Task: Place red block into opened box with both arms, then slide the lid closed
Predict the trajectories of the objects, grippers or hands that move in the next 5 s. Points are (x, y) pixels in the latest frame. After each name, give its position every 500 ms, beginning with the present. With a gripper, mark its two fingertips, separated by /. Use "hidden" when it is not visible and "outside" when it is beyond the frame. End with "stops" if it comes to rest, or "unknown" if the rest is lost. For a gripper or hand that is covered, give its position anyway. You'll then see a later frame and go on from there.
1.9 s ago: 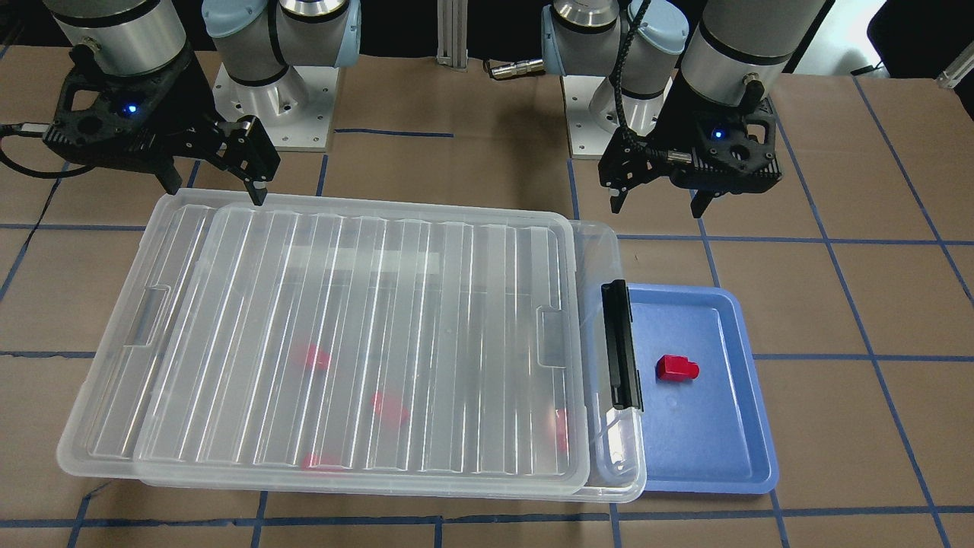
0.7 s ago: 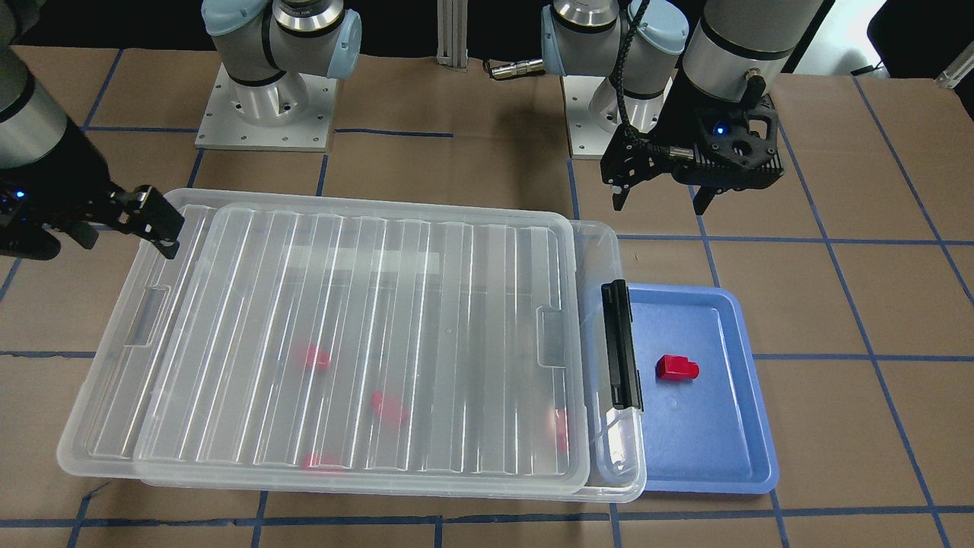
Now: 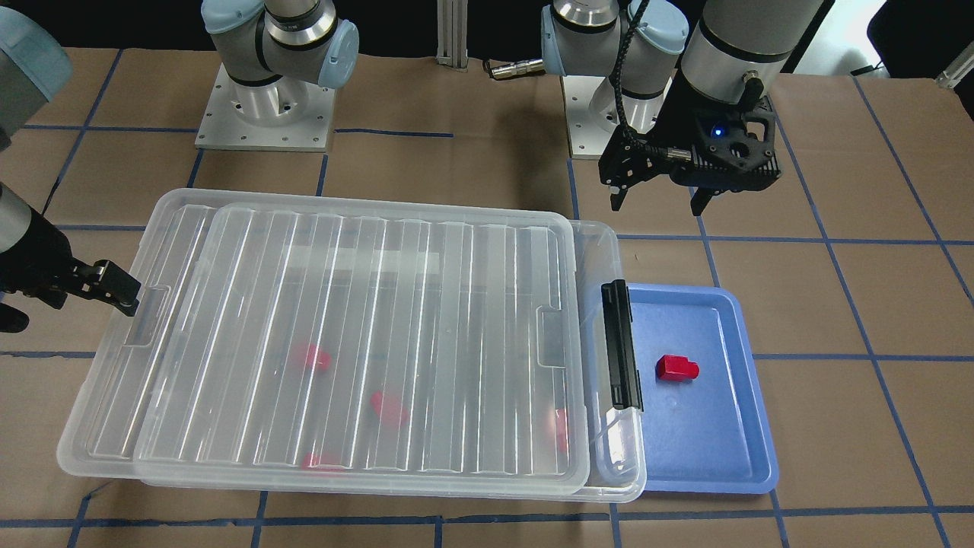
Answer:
clear ribbed plastic lid: (344, 341) (344, 341) (339, 341) (331, 341) (301, 339) (270, 338) (244, 336) (240, 336) stops
robot's left gripper: (690, 212)/(617, 207) (700, 224)/(626, 210) (731, 246)/(661, 211) (755, 267)/(710, 212) (732, 298)/(712, 239) (727, 341)/(718, 283) (720, 368)/(714, 311) (702, 387)/(700, 332) (685, 396)/(683, 344) (676, 388)/(676, 360) (691, 380)/(689, 360)
robot's right gripper: (131, 309)/(64, 301) (139, 297)/(73, 290) (147, 287)/(81, 286) (133, 286)/(62, 292) (103, 287)/(27, 293) (64, 279)/outside (35, 271)/outside (11, 264)/outside (7, 234)/outside (164, 212)/(79, 200) (254, 202)/(173, 191)

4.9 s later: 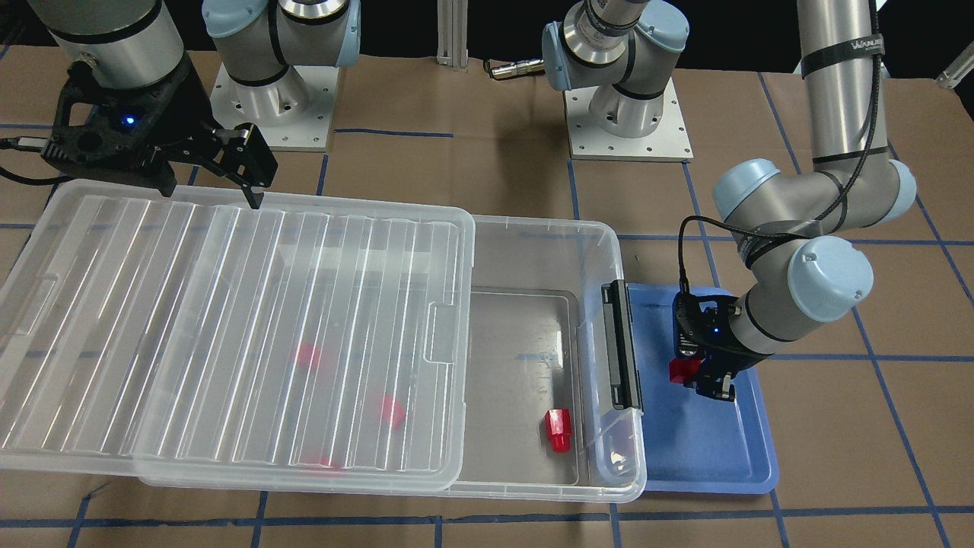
red block: (686, 370) (675, 328) (647, 302) (580, 312) (546, 331) (538, 351) stops
robot's left gripper: (688, 383)/(686, 363) (707, 340)/(704, 317) (637, 311)/(634, 287) (565, 316)/(563, 293) (547, 353)/(546, 332) (538, 363)/(537, 343) (534, 367)/(534, 345) (541, 373)/(539, 322) (565, 328)/(551, 268) (620, 284)/(565, 235) (674, 264)/(597, 246)
robot's right gripper: (252, 202)/(172, 190) (244, 203)/(162, 195) (238, 202)/(156, 193) (230, 202)/(147, 192) (226, 203)/(143, 192) (226, 203)/(143, 192) (225, 203)/(143, 192) (224, 203)/(142, 192) (155, 209)/(71, 197) outside outside

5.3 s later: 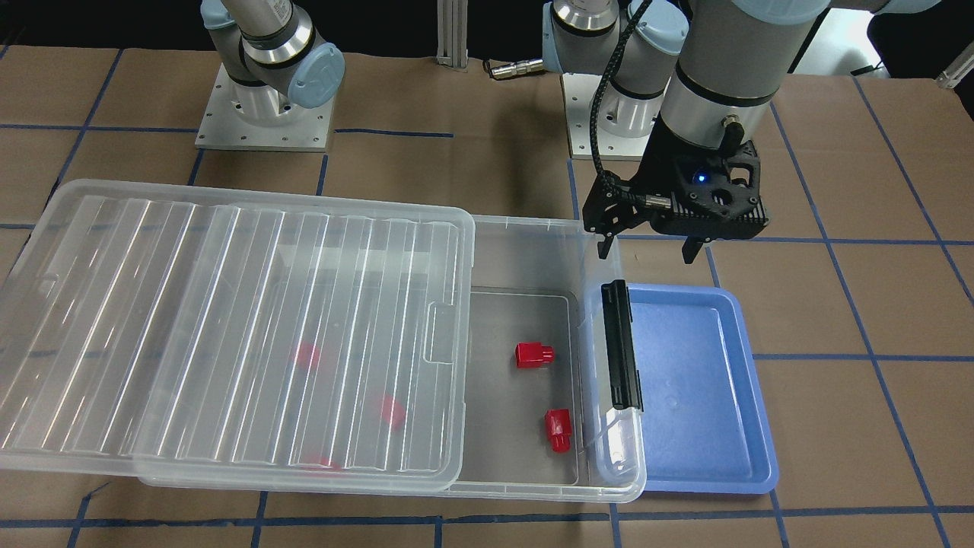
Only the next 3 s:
clear ribbed plastic lid: (233, 335) (259, 336) (286, 338) (312, 339) (341, 342) (364, 344) (364, 344)
robot's right gripper: outside (22, 269)/outside (63, 269)/(1, 269) (100, 272)/(38, 273) (134, 276)/(71, 279) (123, 270)/(54, 274) (165, 229)/(87, 227)

